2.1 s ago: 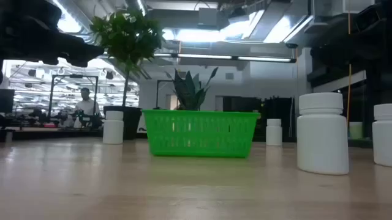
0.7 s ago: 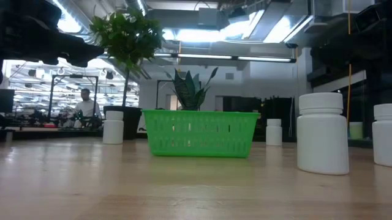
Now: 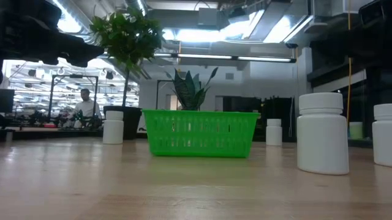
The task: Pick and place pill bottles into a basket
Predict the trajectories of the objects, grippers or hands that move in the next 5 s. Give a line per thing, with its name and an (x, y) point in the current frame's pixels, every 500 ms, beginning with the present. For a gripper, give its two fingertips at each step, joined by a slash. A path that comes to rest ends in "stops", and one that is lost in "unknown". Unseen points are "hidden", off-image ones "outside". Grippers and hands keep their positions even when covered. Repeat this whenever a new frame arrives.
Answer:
white pill bottle: (274, 132) (274, 132) (274, 132) (274, 132) (274, 132) (274, 132) (274, 132) (274, 132) (274, 132) (274, 132) (261, 111)
robot's left gripper: (103, 51)/(83, 43) (109, 45)/(96, 40) (106, 22)/(92, 2) (108, 28)/(96, 4) (110, 42)/(107, 19) (112, 36)/(110, 9) (125, 19)/outside (128, 28)/outside (127, 28)/outside (127, 27)/outside (125, 43)/(129, 19)
robot's right gripper: (326, 37)/(310, 45) outside/(315, 15) outside outside/(314, 13) (313, 20)/(314, 37) (294, 67)/(295, 71) (261, 84)/(265, 90) (274, 111)/(277, 114) (271, 123)/(275, 125) (272, 127)/(275, 129) (269, 120)/(270, 123)

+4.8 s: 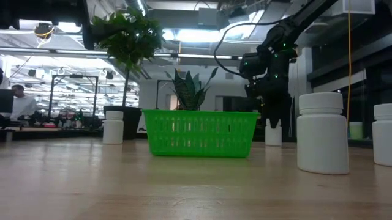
white pill bottle: (273, 133) (243, 78) (228, 67) (217, 82) (206, 80) (194, 64) (208, 79) (216, 100) (222, 121) (224, 130) (224, 130)
robot's left gripper: (127, 29)/outside (121, 57)/(129, 37) (122, 58)/(128, 39) (123, 59)/(125, 39) (123, 60)/(124, 40) (123, 61)/(124, 42) (118, 68)/(124, 54) (119, 67)/(123, 52) (120, 66)/(123, 51) (120, 64)/(122, 48) (106, 78)/(104, 69)
robot's right gripper: (272, 127)/(274, 128) (247, 77)/(246, 83) (231, 51)/(229, 59) (219, 78)/(217, 85) (216, 70)/(213, 81) (192, 40)/(191, 52) (215, 70)/(215, 78) (224, 103)/(225, 108) (233, 115)/(235, 120) (211, 87)/(216, 98) (190, 20)/(199, 26)

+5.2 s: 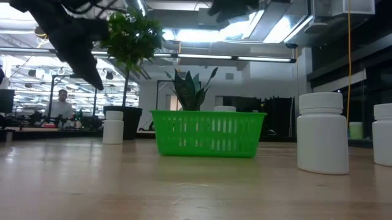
white pill bottle: (113, 128) (113, 128) (113, 128) (120, 120) (166, 47) (189, 75) (183, 107) (181, 127) stops
robot's left gripper: (104, 92)/(102, 86) (114, 112)/(119, 110) (116, 130)/(123, 128) (125, 122)/(129, 120) (174, 51)/(174, 41) (196, 81)/(195, 73) (188, 118)/(187, 113) (186, 124)/(189, 119) (196, 56)/(200, 46) (190, 18)/(198, 10) (179, 14)/(187, 6)
robot's right gripper: (211, 16)/(219, 22) (255, 14)/(260, 26) (259, 8)/(262, 18) (259, 7)/(262, 18) (259, 7)/(262, 19) (261, 11)/(263, 22) (263, 13)/(263, 24) (264, 12)/(263, 24) (261, 24)/(257, 36) (225, 65)/(222, 73) (200, 92)/(199, 99)

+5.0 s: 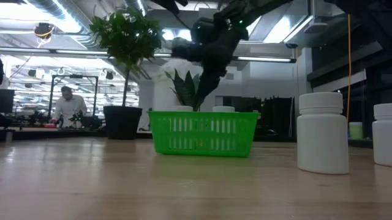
white pill bottle: hidden hidden hidden hidden (192, 98) (205, 62) (222, 13) hidden (239, 34) (236, 70) (235, 87)
robot's left gripper: (179, 14)/(187, 6) (172, 4)/outside (172, 4)/outside (172, 4)/outside (165, 6)/(174, 4) outside outside outside outside outside outside
robot's right gripper: (200, 92)/(199, 99) (194, 118)/(194, 123) (190, 120)/(190, 123) (192, 121)/(192, 124) (194, 111)/(194, 114) (192, 49)/(190, 55) outside/(228, 6) outside (242, 4)/(235, 20) (237, 57)/(232, 67) (232, 71)/(227, 78)

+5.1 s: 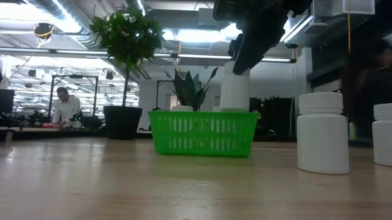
white pill bottle: (235, 89) (237, 99) (237, 109) (237, 119) (238, 128) stops
robot's left gripper: outside outside outside outside outside outside (129, 3)/outside (80, 6)/outside outside outside outside
robot's right gripper: (234, 74)/(230, 81) (236, 83)/(231, 90) (235, 110)/(230, 114) (235, 115)/(230, 120) (234, 105)/(230, 115) (236, 57)/(232, 68) outside outside outside outside outside

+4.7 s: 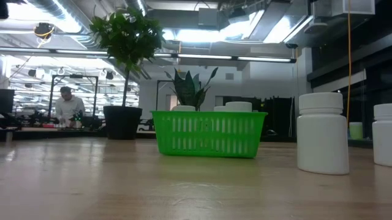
white pill bottle: hidden hidden hidden (37, 85) (159, 51) (178, 72) (197, 92) (205, 113) (206, 121) (208, 124) (209, 128)
robot's left gripper: outside outside outside (72, 82)/(72, 69) (167, 59)/(171, 53) (198, 69)/(202, 64) (206, 94)/(210, 91) (210, 115)/(214, 114) (212, 119)/(216, 118) (211, 120)/(215, 118) (210, 106)/(216, 99)

